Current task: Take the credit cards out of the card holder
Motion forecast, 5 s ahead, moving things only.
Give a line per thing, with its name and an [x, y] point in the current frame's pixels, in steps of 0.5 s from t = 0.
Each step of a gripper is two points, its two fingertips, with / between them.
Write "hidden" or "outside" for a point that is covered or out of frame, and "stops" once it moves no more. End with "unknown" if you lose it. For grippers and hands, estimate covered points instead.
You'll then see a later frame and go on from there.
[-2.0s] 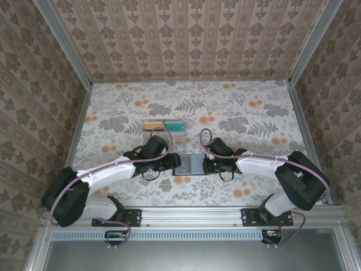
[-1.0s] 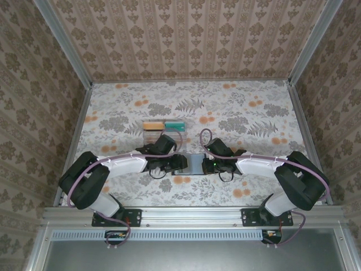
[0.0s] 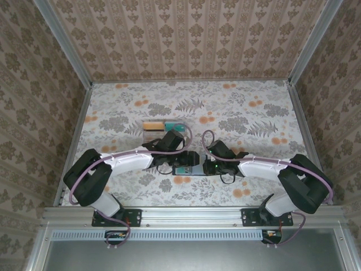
black VIP card: [186, 164] [185, 164] [185, 164] [184, 164] [185, 164] [185, 163] [188, 163] [199, 160] [202, 151] [194, 141] [190, 138]
robot's left gripper: [187, 163]/[198, 162] [177, 162]/[187, 161] [178, 165]/[178, 165] [179, 166]/[179, 166] [179, 166]/[179, 166] [178, 166]/[179, 166] [179, 166]/[179, 166] [179, 166]/[179, 166] [176, 151]/[184, 149] [181, 138]/[185, 135] [183, 138]/[186, 135]
robot's right gripper: [205, 169]/[206, 169] [203, 164]/[207, 164] [193, 163]/[196, 163] [190, 164]/[193, 165] [190, 164]/[191, 164] [193, 164]/[196, 164] [192, 163]/[192, 163] [203, 160]/[203, 160] [206, 151]/[206, 151] [198, 139]/[198, 139] [194, 137]/[194, 137]

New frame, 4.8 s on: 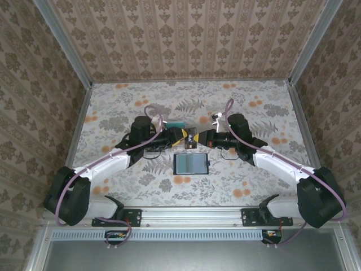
black VIP card: [191, 138] [189, 137] [180, 136] [168, 138] [152, 145] hidden hidden hidden hidden hidden hidden
robot's left gripper: [183, 138]/[186, 135] [184, 137]/[184, 136] [183, 136]/[183, 136] [164, 136]/[164, 136] [150, 144]/[150, 144] [153, 148]/[153, 148] [156, 147]/[156, 147] [155, 148]/[155, 148] [154, 146]/[154, 146] [152, 147]/[152, 147] [154, 144]/[154, 148]
robot's right gripper: [195, 138]/[195, 138] [193, 137]/[194, 137] [190, 137]/[198, 140] [197, 135]/[209, 138] [202, 133]/[214, 136] [204, 133]/[216, 136] stops

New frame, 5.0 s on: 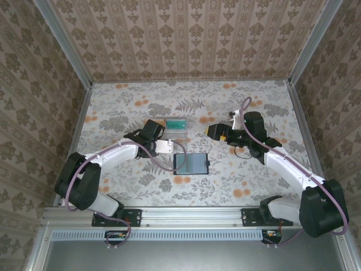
robot's left gripper: [154, 144]/[154, 148] [153, 137]/[154, 143] [153, 140]/[153, 144] [143, 122]/[155, 140] [113, 122]/[136, 123] [145, 151]/[155, 148] [168, 164]/[176, 161] [175, 164]/[182, 162] [177, 166]/[184, 164] [181, 166]/[188, 164] [179, 163]/[186, 162]
robot's right gripper: [206, 131]/[218, 135] [207, 131]/[218, 136] [207, 133]/[219, 137] [205, 137]/[217, 141] [196, 150]/[211, 150] [199, 160]/[203, 159] [202, 163]/[204, 163] [204, 163]/[207, 163] [205, 165]/[207, 165] [204, 165]/[207, 165] [206, 164]/[211, 164]

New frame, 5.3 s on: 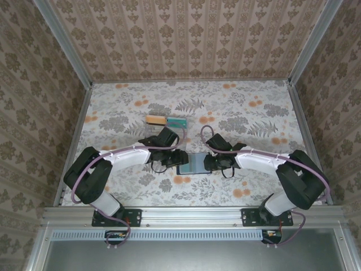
robot's left gripper: [179, 164]/[186, 162] [179, 165]/[186, 163] [181, 165]/[188, 164] [185, 163]/[194, 161] [198, 158]/[206, 156] [183, 157]/[183, 157] [179, 164]/[179, 164] stops
robot's right gripper: [207, 165]/[213, 165] [207, 165]/[212, 165] [207, 165]/[212, 165] [206, 165]/[211, 165] [209, 162]/[215, 162] [198, 159]/[202, 159] [191, 161]/[194, 162] stops

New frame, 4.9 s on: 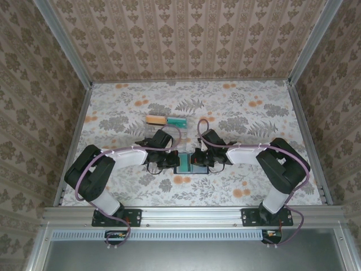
teal credit card: [184, 163] [190, 159] [197, 150] [192, 143] [191, 142] [187, 138] [183, 134] hidden hidden hidden hidden
robot's left gripper: [178, 165]/[178, 165] [178, 164]/[178, 164] [176, 152]/[184, 149] [184, 143]/[188, 139] [186, 141]/[188, 140] [187, 141]/[187, 140] [176, 130]/[176, 130] [167, 128]/[167, 128] [172, 125]/[172, 125] [176, 124]/[176, 124] [179, 124]/[179, 124]
robot's right gripper: [191, 162]/[191, 162] [199, 160]/[199, 160] [203, 150]/[203, 150] [198, 143]/[198, 143] [197, 142]/[197, 142] [195, 140]/[201, 143] [198, 140]/[209, 144] [204, 138]/[215, 142] [207, 136]/[218, 140] stops

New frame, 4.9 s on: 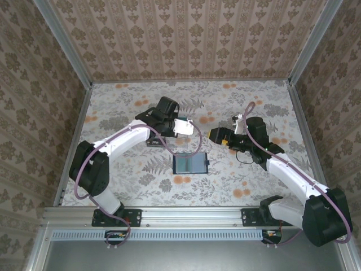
robot's left gripper: [178, 125]/[178, 125] [178, 122]/[178, 122] [178, 119]/[178, 124] [177, 114]/[176, 120] [176, 112]/[176, 119] [173, 103]/[176, 114] [144, 105]/[164, 117] [147, 140]/[156, 139] [168, 158]/[173, 156] [174, 161]/[178, 160] [174, 164]/[177, 163]
robot's right gripper: [208, 134]/[220, 139] [209, 134]/[220, 139] [210, 134]/[221, 139] [210, 134]/[221, 139] [210, 133]/[221, 139] [209, 135]/[221, 141] [201, 149]/[215, 151] [200, 160]/[205, 160] [204, 164]/[210, 164] stops

